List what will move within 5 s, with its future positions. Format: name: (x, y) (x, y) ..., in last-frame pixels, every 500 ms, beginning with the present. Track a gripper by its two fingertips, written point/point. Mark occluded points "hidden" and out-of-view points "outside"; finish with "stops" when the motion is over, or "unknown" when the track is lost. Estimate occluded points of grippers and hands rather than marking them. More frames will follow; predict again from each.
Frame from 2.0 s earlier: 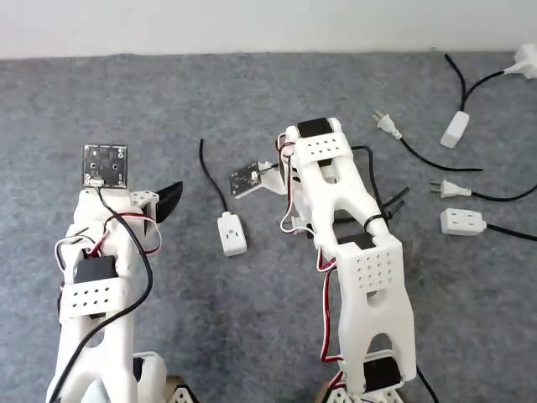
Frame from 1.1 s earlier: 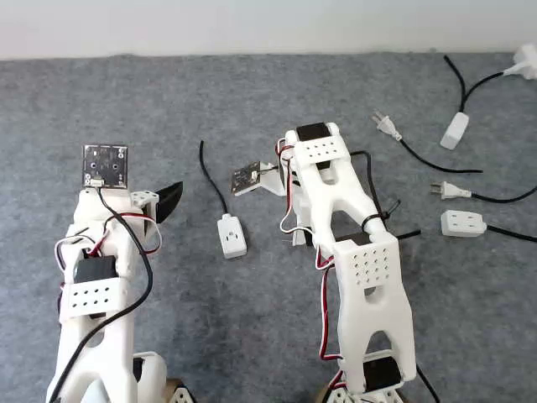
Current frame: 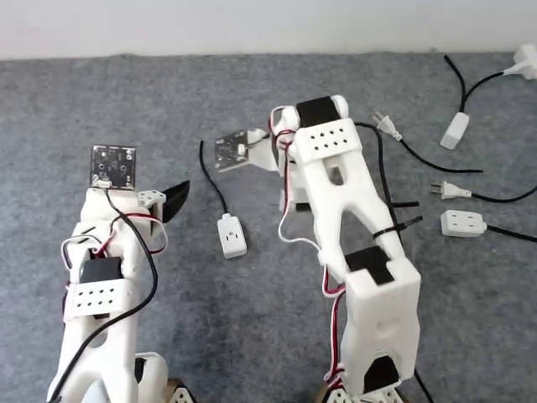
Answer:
white plug with black cord: (334, 202) (289, 176) (261, 183) hidden hidden hidden hidden hidden hidden hidden hidden
left gripper: (120, 171)/(190, 180) (123, 139)/(202, 146) (141, 155)/(221, 169) (136, 150)/(217, 172) (133, 160)/(211, 180) (117, 163)/(193, 178) (31, 174)/(112, 160) (2, 184)/(79, 159) (0, 186)/(75, 158) stops
right gripper: (300, 191)/(299, 208) (265, 159)/(262, 175) (237, 165)/(234, 182) (216, 160)/(212, 178) (211, 168)/(206, 186) (206, 178)/(202, 196) (209, 195)/(209, 213) (217, 199)/(221, 216) (220, 195)/(226, 212) (223, 190)/(229, 207) (232, 188)/(238, 205)

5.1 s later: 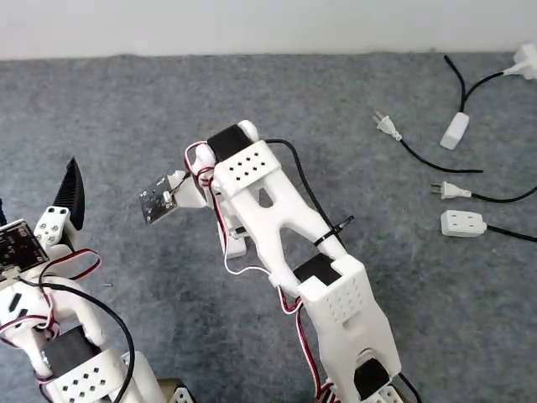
right gripper: (234, 188)/(240, 205) (223, 190)/(229, 207) (221, 195)/(227, 211) (220, 197)/(226, 214) (220, 195)/(225, 212) (218, 192)/(224, 209) (215, 190)/(221, 207) (219, 194)/(224, 211) (223, 199)/(229, 215) stops

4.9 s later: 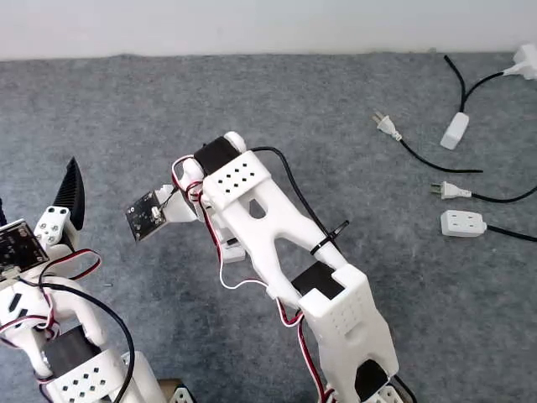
white plug with black cord: hidden hidden (253, 215) (249, 218) (251, 257) (253, 284) stops
right gripper: (223, 199)/(229, 216) (222, 200)/(228, 216) (222, 200)/(228, 217) (216, 205)/(222, 222) (214, 213)/(227, 241) (211, 212)/(223, 247) (222, 194)/(212, 222) (239, 191)/(213, 212) (235, 203)/(205, 224) (231, 215)/(201, 240) (247, 232)/(218, 254)

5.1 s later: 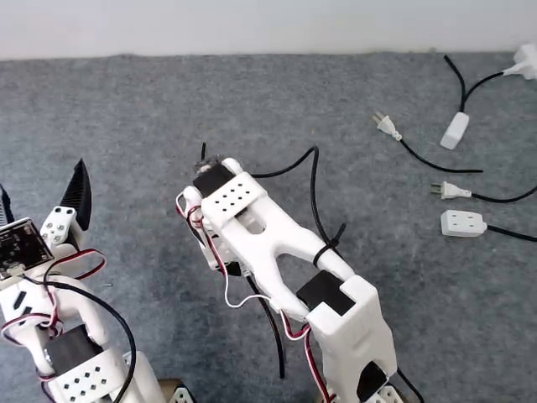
white plug with black cord: (253, 284) (253, 284) (253, 284) (252, 284) (248, 276) (245, 256) (249, 234) (251, 230) (250, 227) (250, 227) hidden
left gripper: (0, 183)/(81, 158) (1, 183)/(82, 158) (1, 183)/(83, 158) (3, 184)/(84, 160) (3, 184)/(83, 160) (3, 184)/(84, 160) (24, 179)/(104, 160) (64, 171)/(142, 164) (112, 165)/(188, 173) (127, 175)/(206, 198) (125, 178)/(204, 200)
right gripper: (251, 235)/(222, 257) (251, 236)/(222, 258) (251, 239)/(224, 259) (248, 246)/(228, 258) (244, 237)/(227, 246) (244, 214)/(227, 223) (236, 191)/(220, 202) (225, 188)/(211, 201) (217, 186)/(204, 199) stops

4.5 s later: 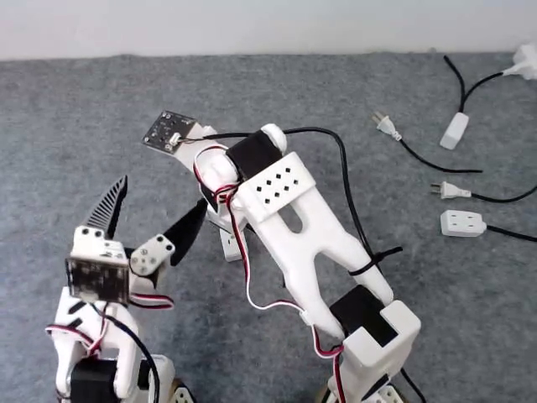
white plug with black cord: (250, 227) hidden hidden hidden (273, 227) (273, 227) hidden hidden hidden (237, 290) (237, 290)
left gripper: (127, 175)/(206, 198) (125, 178)/(204, 200) (122, 181)/(201, 202) (125, 184)/(203, 202) (127, 186)/(204, 202) (127, 186)/(204, 202) (112, 187)/(190, 199) (77, 192)/(157, 192) (41, 197)/(123, 184) (8, 202)/(92, 179) (4, 203)/(88, 181)
right gripper: (218, 186)/(205, 200) (216, 187)/(203, 201) (214, 187)/(202, 202) (218, 184)/(205, 198) (220, 181)/(207, 196) (224, 179)/(205, 198) (230, 180)/(203, 208) (231, 195)/(205, 222) (232, 209)/(208, 235) (230, 228)/(208, 254) (211, 253)/(192, 279)

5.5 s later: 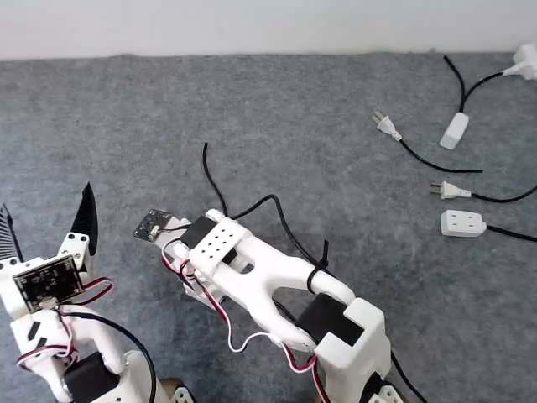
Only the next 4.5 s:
white plug with black cord: (237, 290) (237, 290) (234, 287) hidden hidden (241, 264) (237, 261) hidden (223, 241) (232, 254)
left gripper: (4, 203)/(89, 181) (4, 203)/(89, 181) (4, 203)/(89, 181) (4, 203)/(89, 181) (10, 201)/(93, 182) (38, 184)/(124, 175) (84, 178)/(167, 187) (102, 181)/(182, 202) (103, 188)/(186, 208) (107, 189)/(188, 208)
right gripper: (212, 262)/(195, 287) (204, 253)/(188, 279) (205, 259)/(191, 284) (205, 262)/(193, 280) (208, 254)/(198, 269) (204, 218)/(192, 233) (211, 217)/(199, 233) (207, 214)/(194, 230) (206, 210)/(193, 226) (209, 213)/(196, 229)

